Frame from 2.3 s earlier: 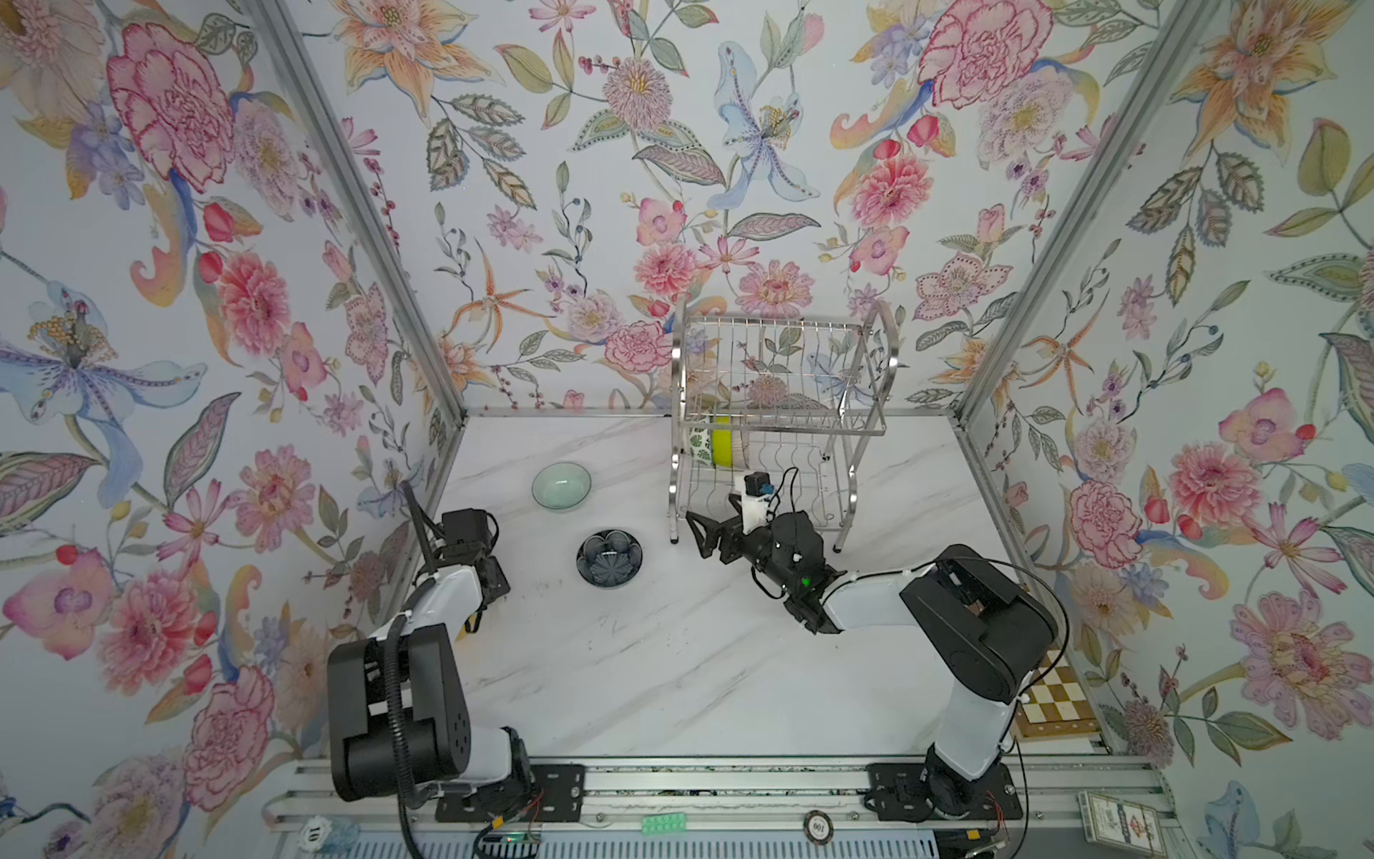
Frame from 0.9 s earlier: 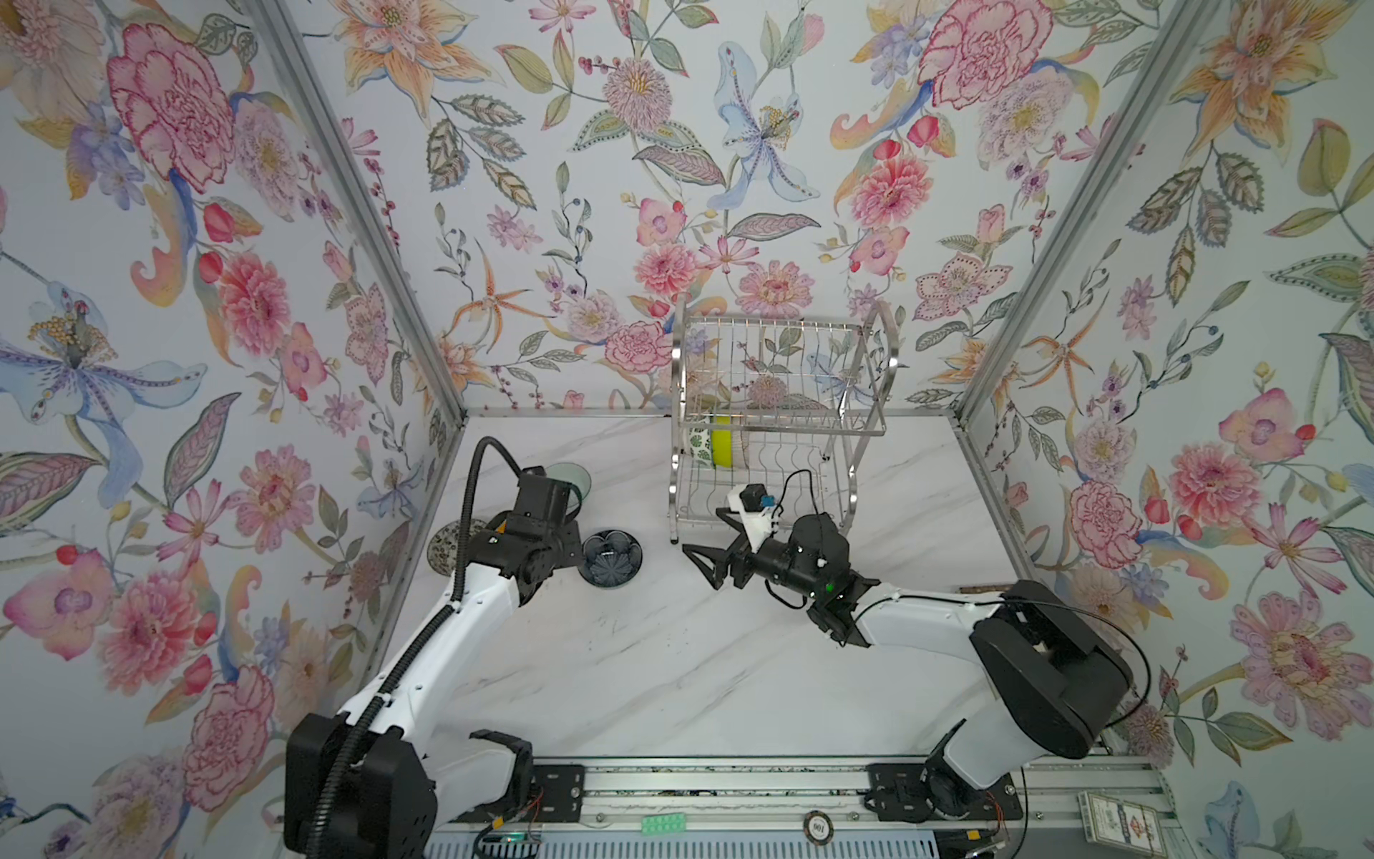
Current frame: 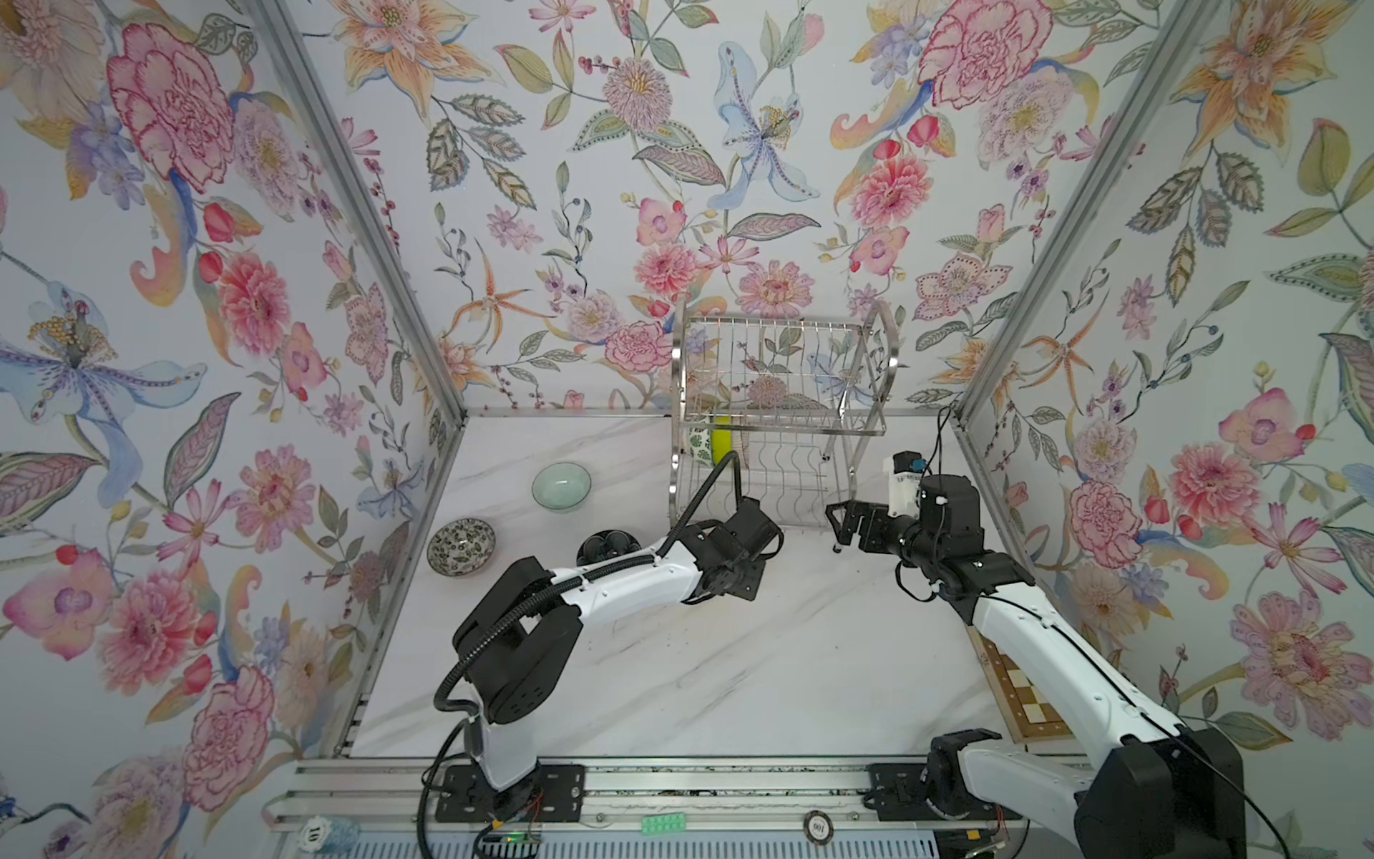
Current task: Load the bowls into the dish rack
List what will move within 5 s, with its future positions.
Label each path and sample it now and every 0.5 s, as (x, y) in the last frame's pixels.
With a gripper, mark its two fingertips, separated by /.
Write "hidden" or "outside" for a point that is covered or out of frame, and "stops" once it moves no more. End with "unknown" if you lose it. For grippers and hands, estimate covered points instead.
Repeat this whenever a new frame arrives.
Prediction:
yellow bowl: hidden (719, 580) (727, 584) (726, 584) (726, 584) (726, 585) (726, 593) (723, 588) (719, 568) (729, 534) (739, 513)
robot's left gripper: (736, 570)/(741, 572) (748, 587)/(752, 589) (742, 586)/(769, 596) (715, 557)/(772, 574) (673, 580)/(718, 584) (690, 596)/(717, 596) (694, 598)/(703, 599) (696, 593)/(699, 593) (690, 568)/(694, 567) (694, 522)/(698, 522) (703, 509)/(708, 509)
robot's right gripper: (827, 510)/(873, 515) (849, 509)/(898, 526) (852, 512)/(901, 530) (830, 510)/(882, 524) (787, 523)/(844, 526) (767, 523)/(823, 522) (768, 515)/(826, 515) (774, 519)/(830, 529) (767, 509)/(821, 524) (779, 461)/(811, 502) (778, 454)/(781, 497)

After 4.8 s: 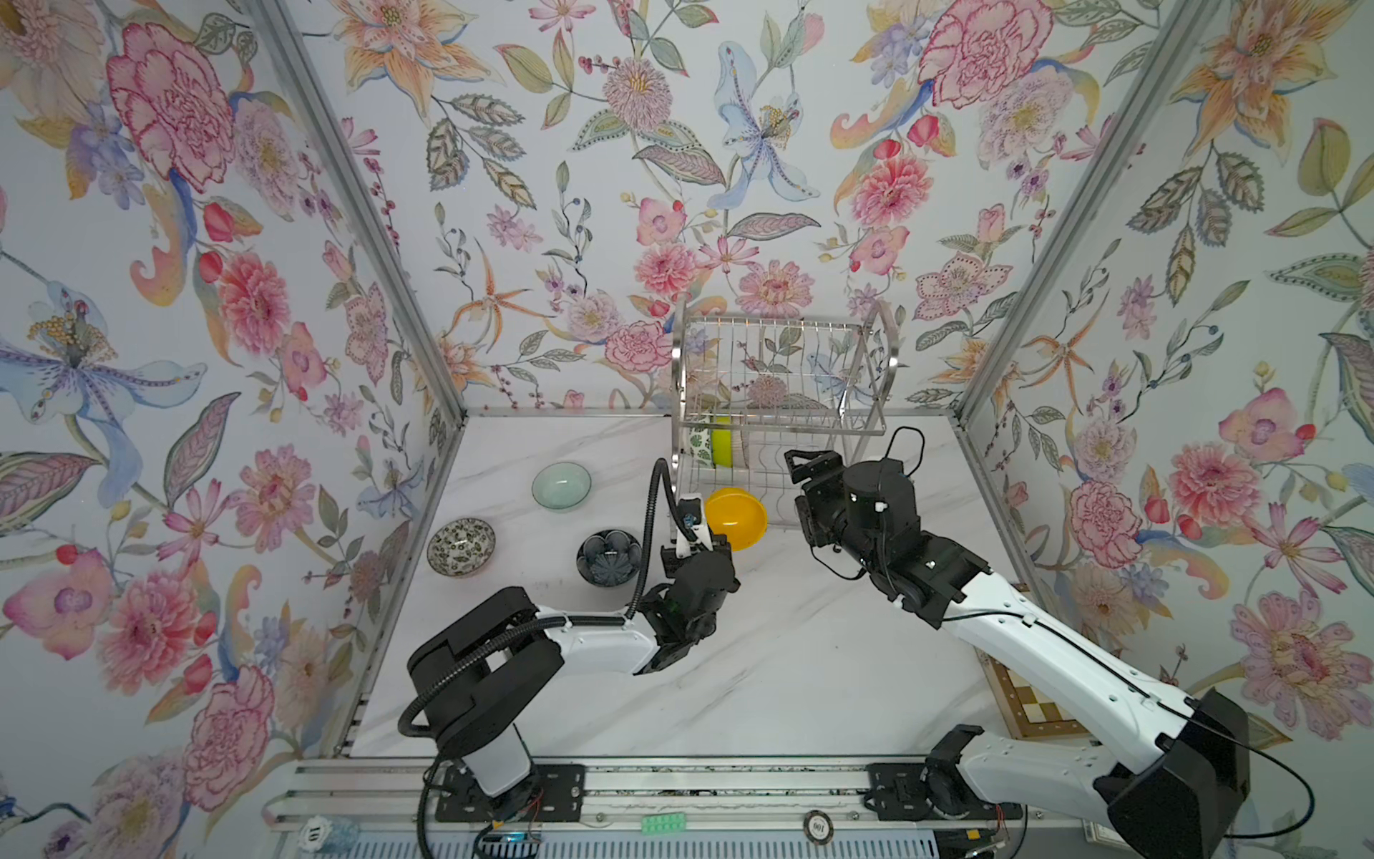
yellow bowl: (734, 520) (747, 503) (745, 498) (741, 492) (746, 490) (756, 494) (775, 493) (779, 480) (746, 476) (723, 472) (709, 475)
robot's left gripper: (698, 515)/(703, 515) (711, 499)/(715, 499) (711, 496)/(716, 495) (709, 492)/(713, 491) (711, 496)/(726, 495) (693, 496)/(729, 496) (662, 493)/(716, 491) (646, 518)/(693, 513) (642, 525)/(688, 520) (633, 532)/(677, 524) (628, 536)/(672, 527)
robot's right gripper: (788, 454)/(797, 496) (766, 455)/(762, 492) (755, 457)/(751, 478) (745, 459)/(744, 463) (753, 456)/(752, 459) (758, 459)/(757, 462) (778, 464)/(778, 467) (764, 460)/(765, 461) (731, 461)/(732, 462) (708, 458)/(709, 459) (697, 461)/(697, 463)

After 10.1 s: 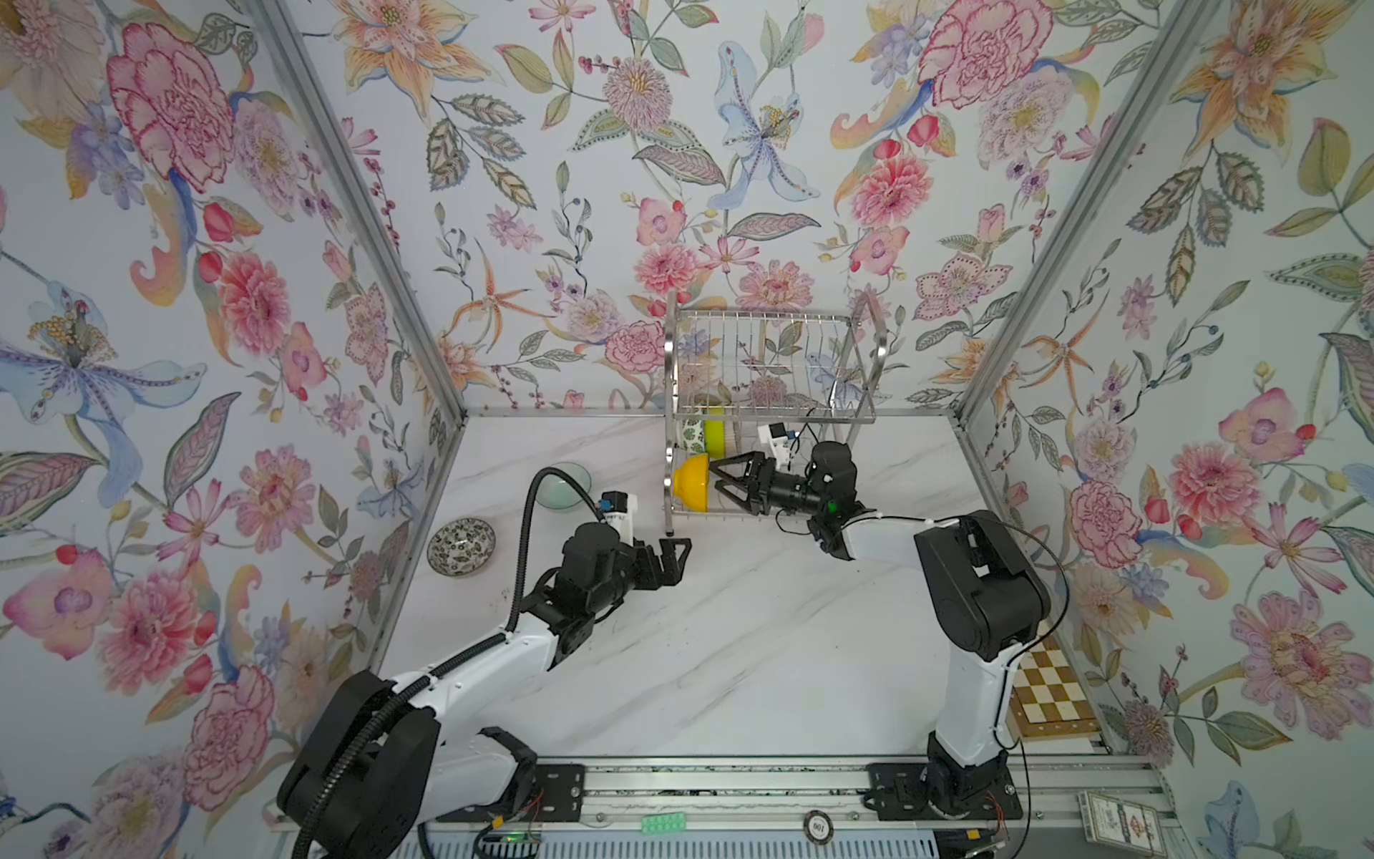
robot's left gripper: (646, 545)/(691, 545) (661, 534)/(707, 536) (679, 535)/(726, 539) (701, 527)/(748, 534) (696, 527)/(744, 534) (686, 527)/(736, 534) (644, 526)/(698, 529) (580, 540)/(638, 533) (559, 592)/(606, 574) (573, 600)/(600, 584) (584, 591)/(596, 585)
robot's right gripper: (711, 466)/(716, 484) (737, 474)/(748, 492) (785, 487)/(817, 499) (831, 509)/(865, 520) (838, 492)/(846, 494) (829, 486)/(848, 489) (827, 484)/(875, 494) (781, 509)/(833, 510) (700, 527)/(755, 504) (700, 529)/(754, 502) (710, 538)/(762, 512)

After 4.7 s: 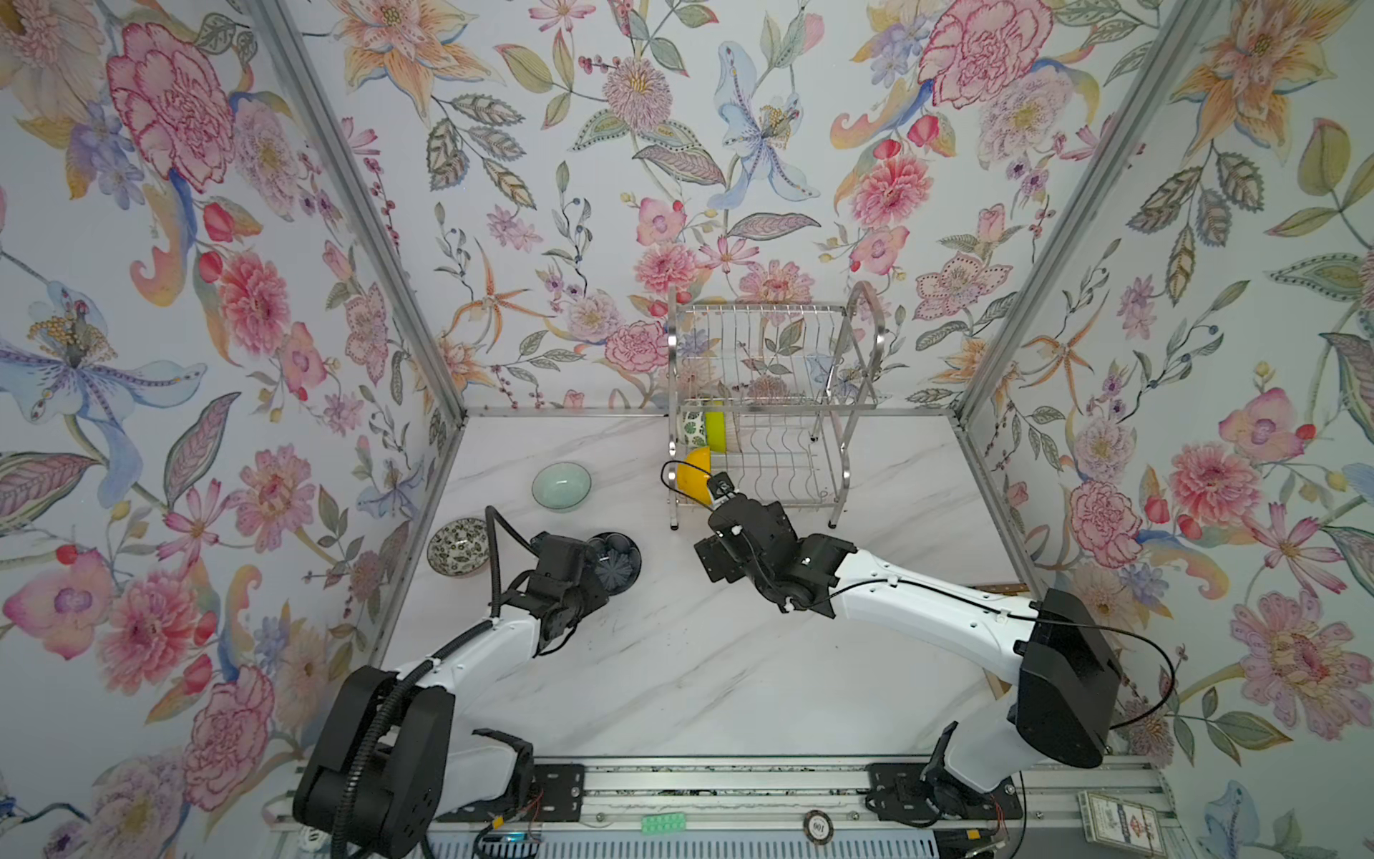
dark blue patterned bowl: (610, 563) (616, 567) (646, 572) (691, 582) (738, 587) (740, 580) (739, 580) (739, 579) (736, 569) (720, 548) (700, 528)
robot's left gripper: (580, 598)/(600, 586) (586, 584)/(593, 581) (590, 580)/(594, 578) (668, 578)/(672, 578) (707, 583)/(710, 583) (701, 578)/(722, 578) (657, 534)/(705, 533) (608, 544)/(664, 540) (600, 561)/(653, 558) (593, 560)/(644, 548) (632, 549)/(677, 533)
robot's right gripper: (707, 542)/(758, 514) (714, 538)/(766, 512) (719, 539)/(772, 517) (773, 510)/(829, 510) (784, 541)/(836, 550) (772, 564)/(814, 575) (756, 577)/(785, 583) (762, 581)/(770, 583) (764, 576)/(766, 577) (751, 553)/(753, 553) (728, 525)/(730, 525)

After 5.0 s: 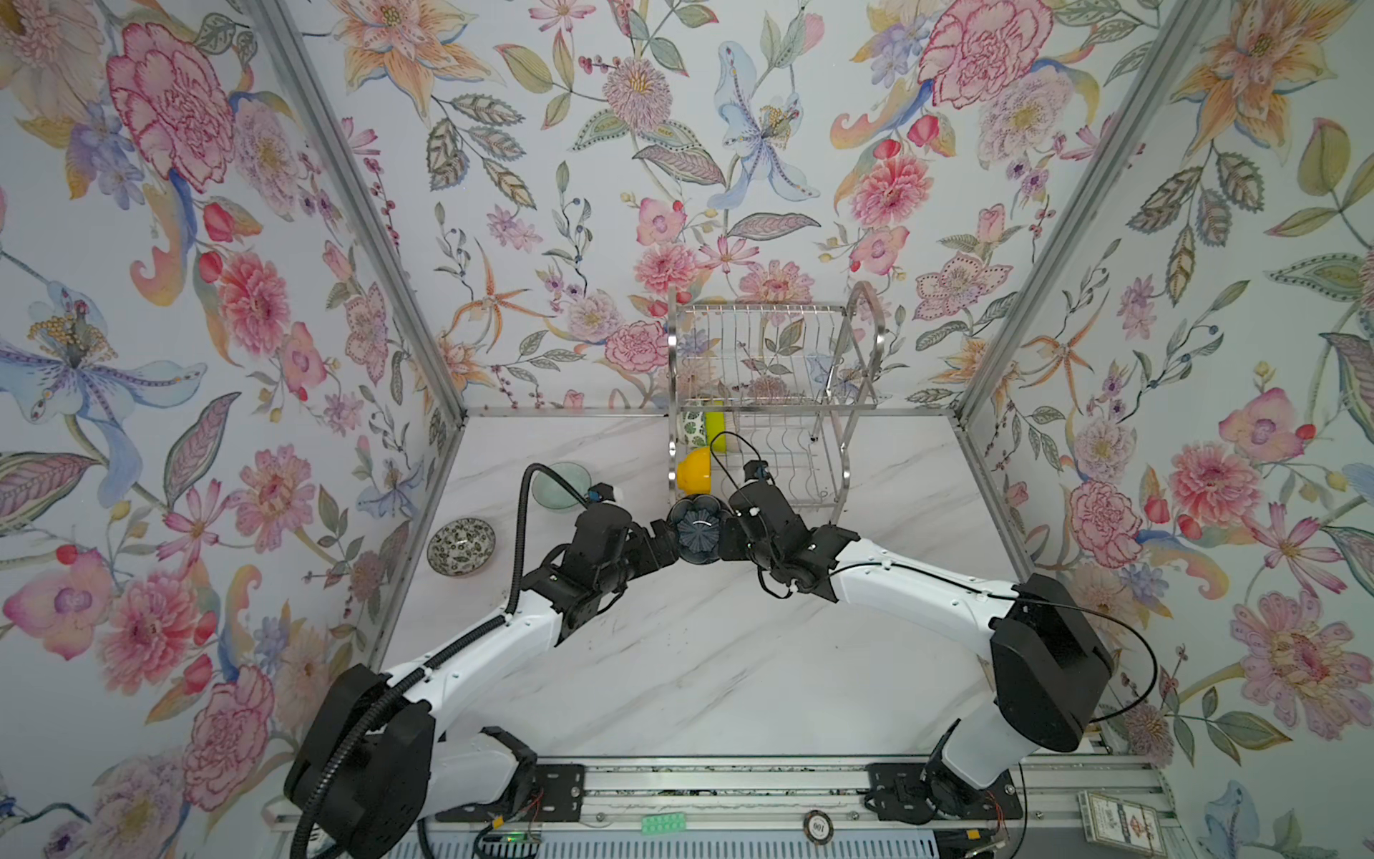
dark blue patterned bowl: (700, 528) (699, 519) (694, 524) (686, 518) (681, 504) (707, 501) (716, 494) (722, 486) (728, 479) (728, 474) (741, 467)
robot's left gripper: (635, 549)/(678, 533) (668, 540)/(684, 533) (671, 530)/(675, 529) (662, 528)/(666, 526) (647, 509)/(652, 508) (671, 505)/(676, 504) (695, 499)/(700, 498) (698, 492)/(703, 492) (695, 488)/(700, 488) (684, 492)/(715, 491) (669, 486)/(730, 490)
robot's right gripper: (728, 524)/(730, 524) (725, 512)/(728, 512) (720, 515)/(723, 515) (714, 499)/(751, 504) (751, 463)/(783, 492) (777, 458)/(774, 508) (763, 448)/(749, 488) (749, 446)/(740, 466) (738, 452)/(734, 460) (739, 450)/(737, 453) (754, 443)/(753, 446)

